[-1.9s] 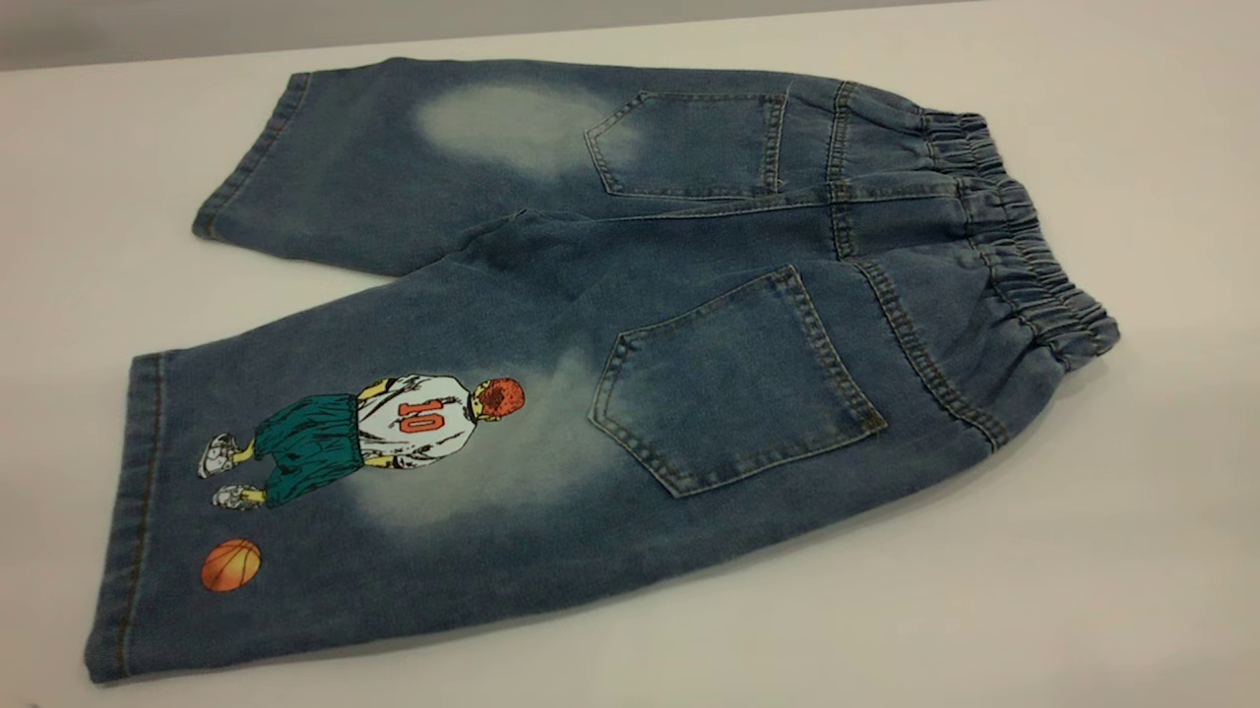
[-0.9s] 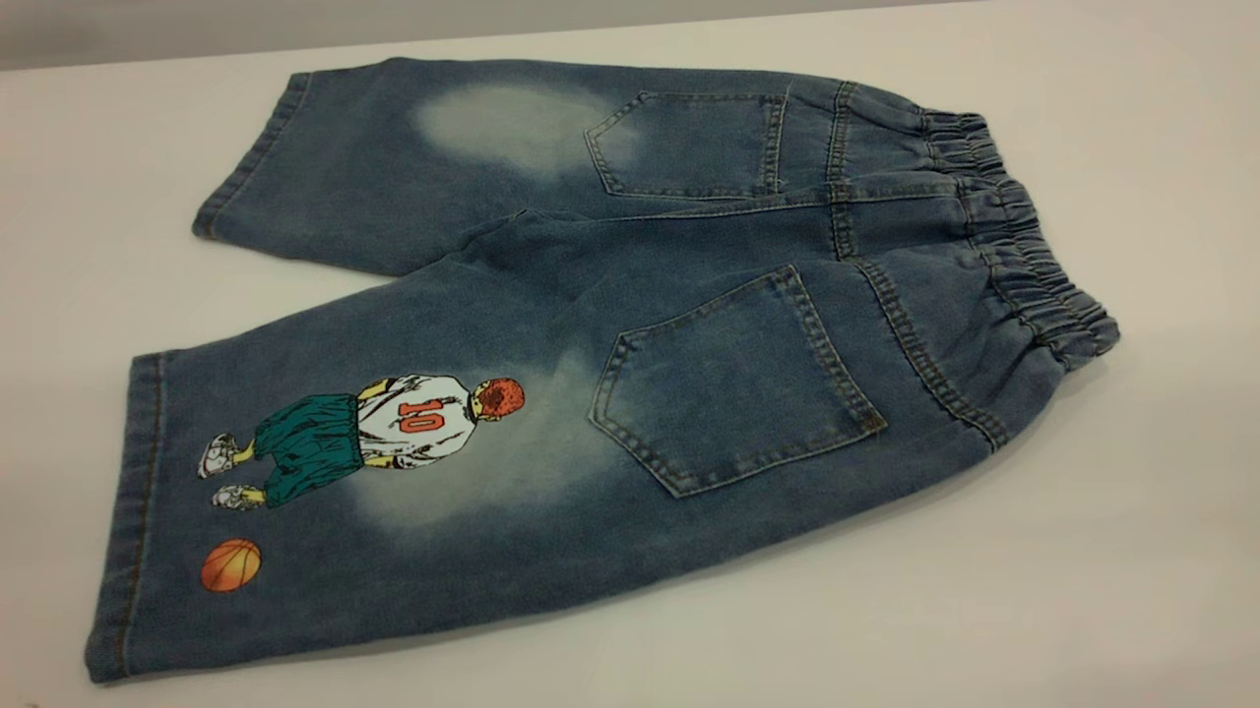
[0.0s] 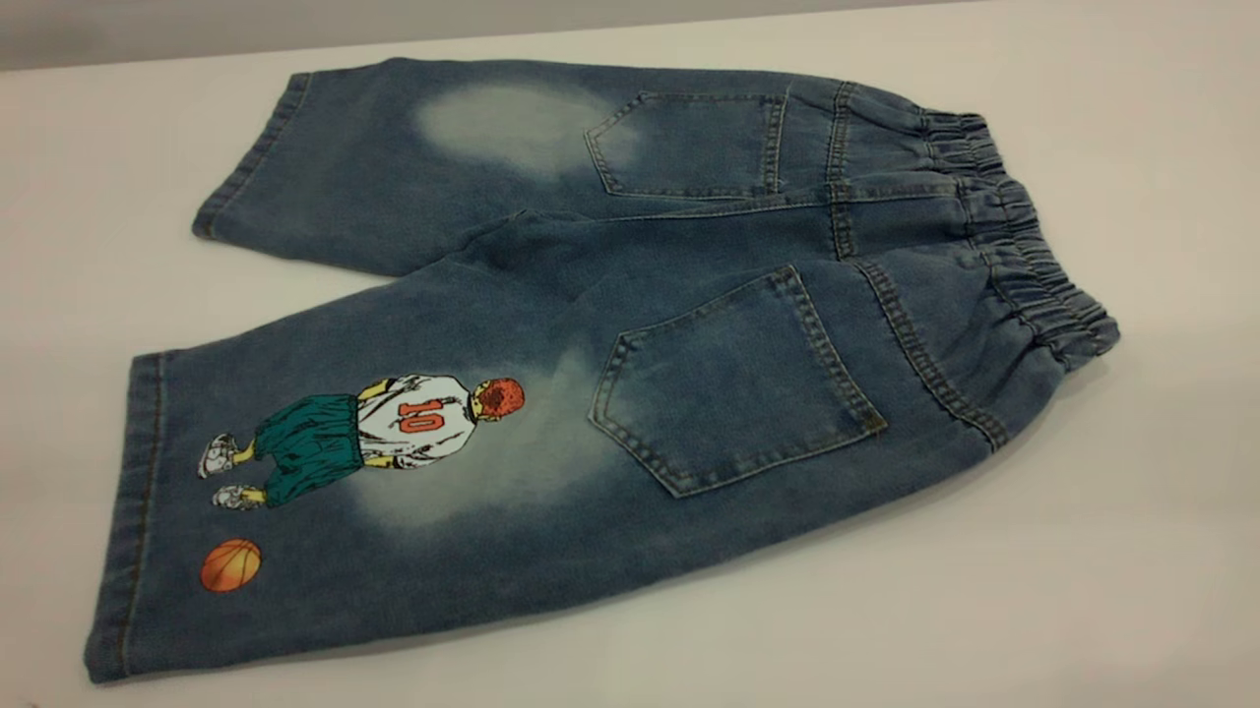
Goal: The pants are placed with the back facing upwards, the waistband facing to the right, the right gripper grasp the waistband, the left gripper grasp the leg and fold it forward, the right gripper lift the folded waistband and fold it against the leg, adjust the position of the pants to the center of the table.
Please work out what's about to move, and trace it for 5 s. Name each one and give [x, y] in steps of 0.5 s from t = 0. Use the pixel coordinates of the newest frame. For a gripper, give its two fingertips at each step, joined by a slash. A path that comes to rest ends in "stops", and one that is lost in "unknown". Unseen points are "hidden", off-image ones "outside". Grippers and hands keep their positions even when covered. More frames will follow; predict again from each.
right gripper: outside outside outside outside outside [1080, 139]/[1132, 236] [1070, 208]/[1127, 295] [1059, 276]/[1121, 352] [1046, 285]/[1088, 344] [1033, 295]/[1055, 335] [1027, 300]/[1037, 325]

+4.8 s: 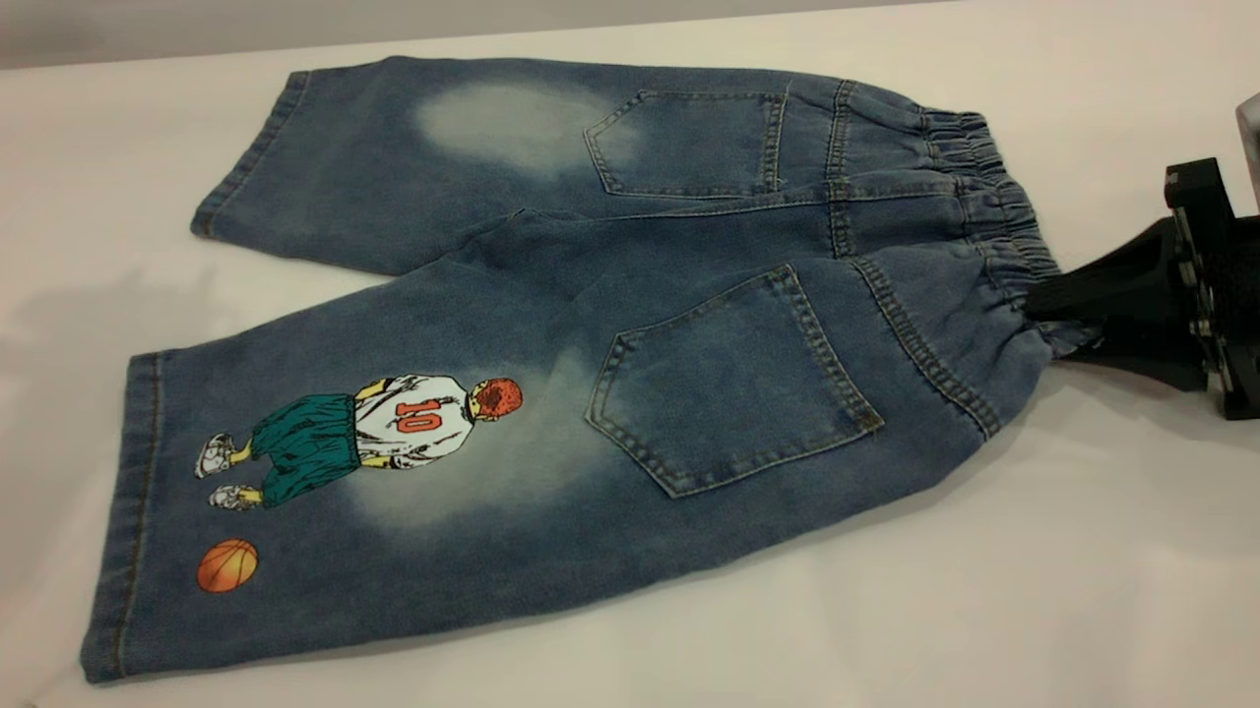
blue denim pants: [587, 346] [591, 344] [610, 330] [618, 346] [618, 346] [618, 346] [618, 346] [618, 346] [619, 346] [624, 343] [629, 341]
left gripper: outside outside outside [109, 248]/[9, 251] [81, 552]/[1, 532] [133, 654]/[26, 651] [226, 687]/[146, 684] [275, 704]/[223, 701] [280, 704]/[257, 704] [285, 679]/[265, 677] [291, 653]/[274, 649]
right gripper: [1026, 301]/[1036, 330] [1037, 279]/[1047, 298] [1085, 177]/[1093, 195] [1042, 171]/[1049, 189] [1042, 167]/[1049, 185] [1042, 165]/[1049, 183] [1042, 170]/[1049, 188] [1042, 173]/[1049, 191] [1042, 172]/[1049, 190] [1043, 160]/[1051, 177] [1045, 148]/[1053, 165]

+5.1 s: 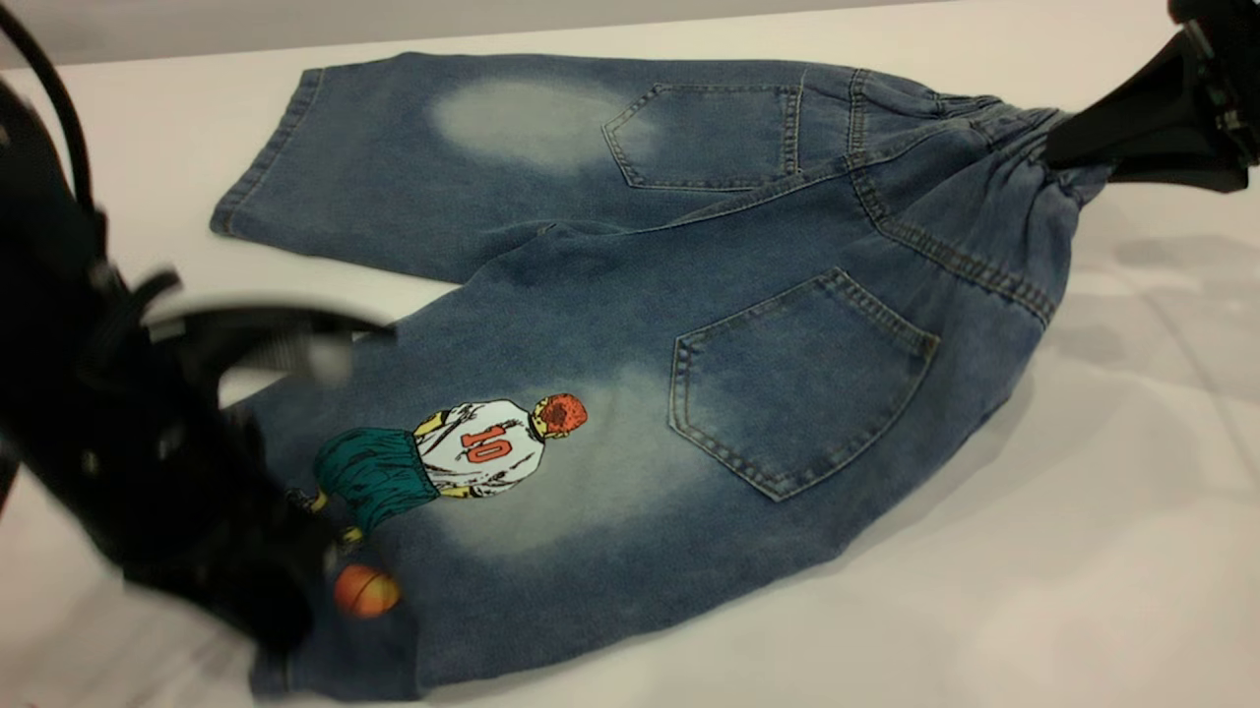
blue denim pants: [630, 340] [648, 311] [665, 275] [673, 211] [673, 153] [647, 116] [649, 110] [652, 106] [648, 108] [634, 113] [621, 118]
left gripper: [291, 649]/[276, 645] [294, 501]/[278, 502] [287, 344]/[272, 348] [329, 83]/[313, 83] outside outside outside outside outside outside outside
right gripper: [1045, 146]/[1053, 163] [1063, 91]/[1071, 108] [1083, 31]/[1093, 47] [1111, 1]/[1123, 11] outside outside outside [1065, 0]/[1075, 12] outside outside outside

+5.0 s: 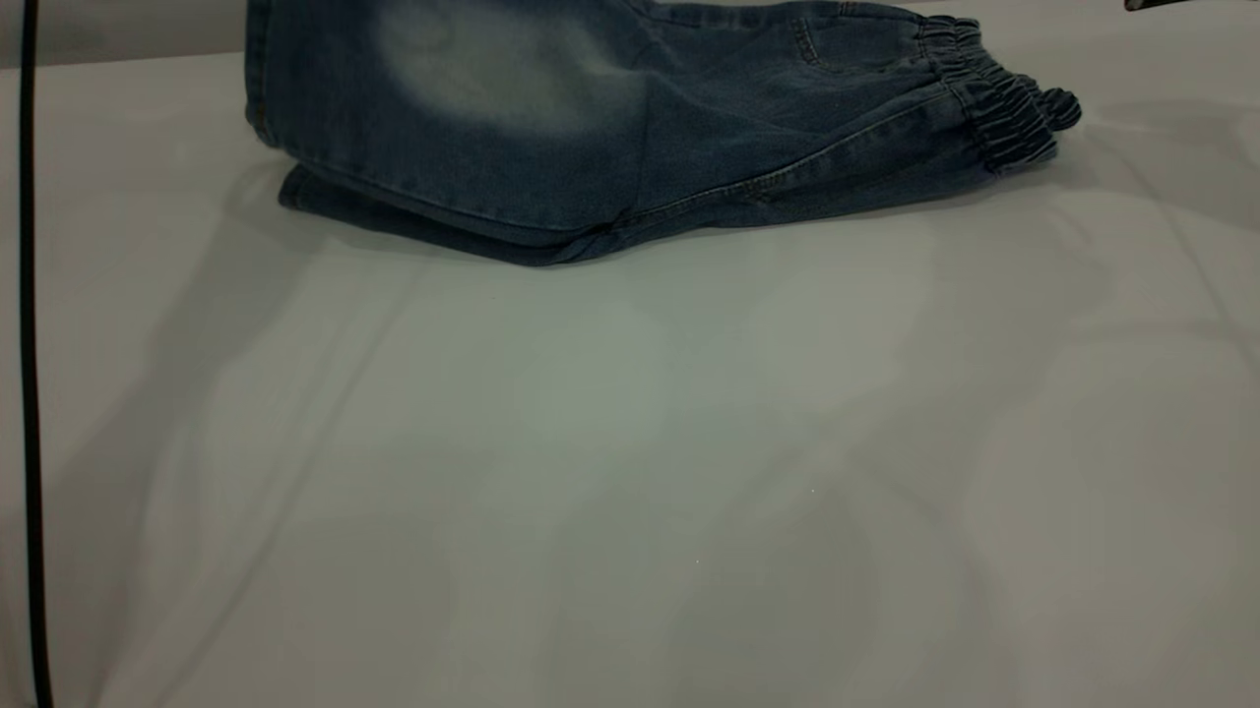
right gripper: outside outside outside outside outside [986, 43]/[1039, 138] [997, 51]/[1047, 144] [1014, 62]/[1058, 153] [1021, 74]/[1062, 165] [1006, 79]/[1042, 172] [946, 65]/[982, 159]

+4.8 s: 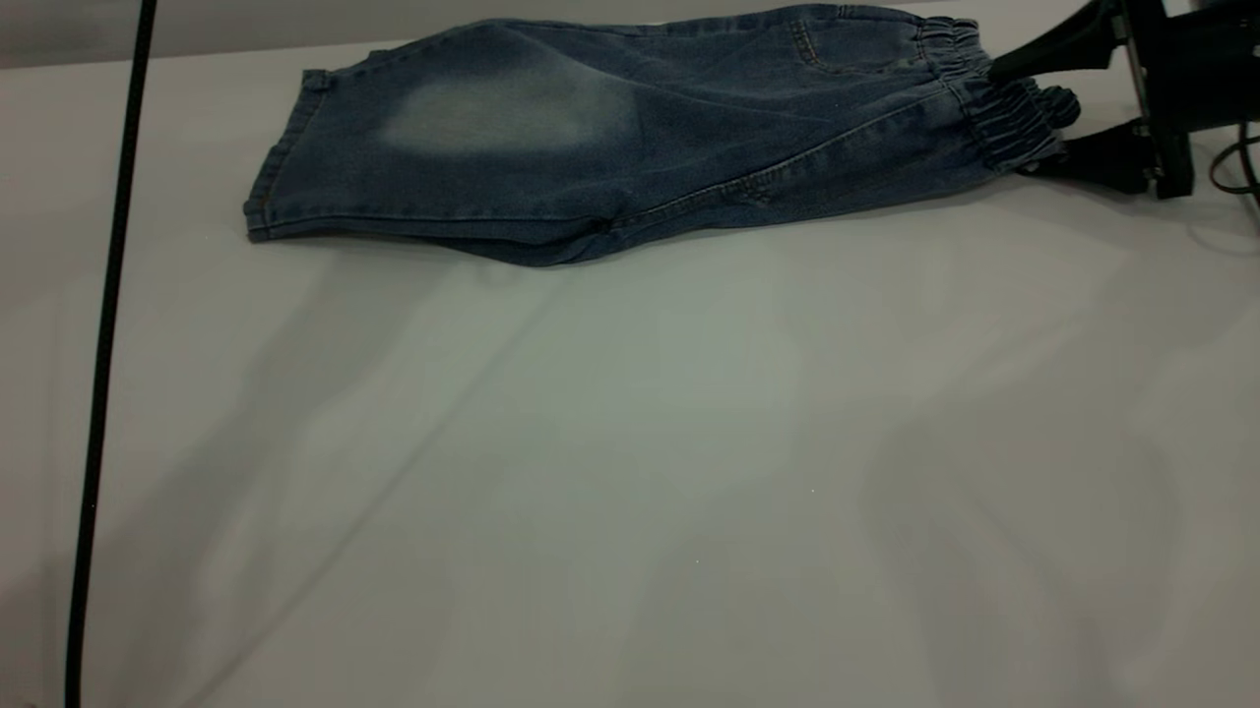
blue denim pants: [630, 136] [626, 132] [625, 128] [629, 126] [625, 127] [615, 124] [593, 123] [575, 130] [572, 130] [563, 131] [553, 133]
left gripper: outside outside outside outside [713, 109]/[643, 85] [704, 157]/[642, 132] [701, 154]/[640, 135] [699, 149]/[630, 120] outside outside outside
right gripper: [988, 73]/[1018, 167] [924, 70]/[955, 136] [937, 77]/[952, 97] [949, 58]/[963, 76] [932, 40]/[946, 58] [925, 14]/[939, 30] outside outside outside outside outside

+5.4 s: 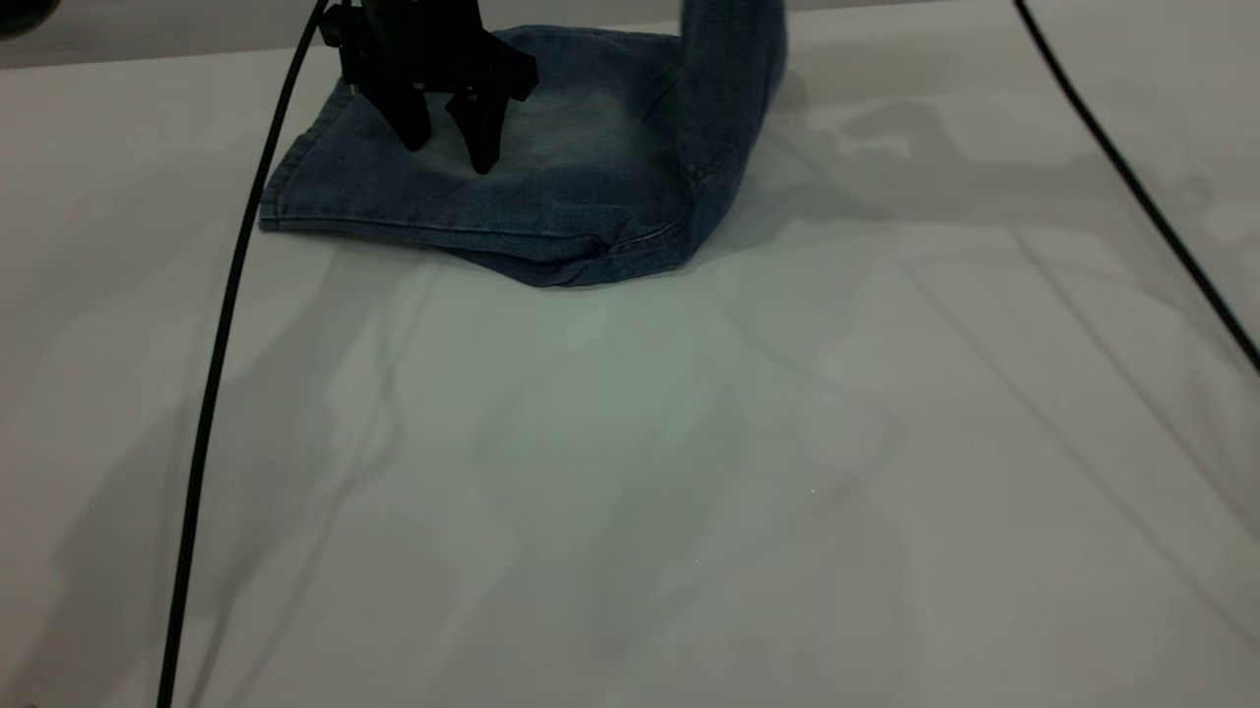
blue denim pants: [545, 134] [524, 134] [508, 134] [508, 136] [499, 141] [496, 153] [489, 157] stops
left gripper: [484, 171]/[415, 147] [469, 144]/[399, 118] [435, 77]/[364, 43] outside outside outside outside outside outside outside outside
right gripper: outside outside outside outside outside [404, 71]/[425, 92] [367, 33]/[459, 85] outside outside outside outside

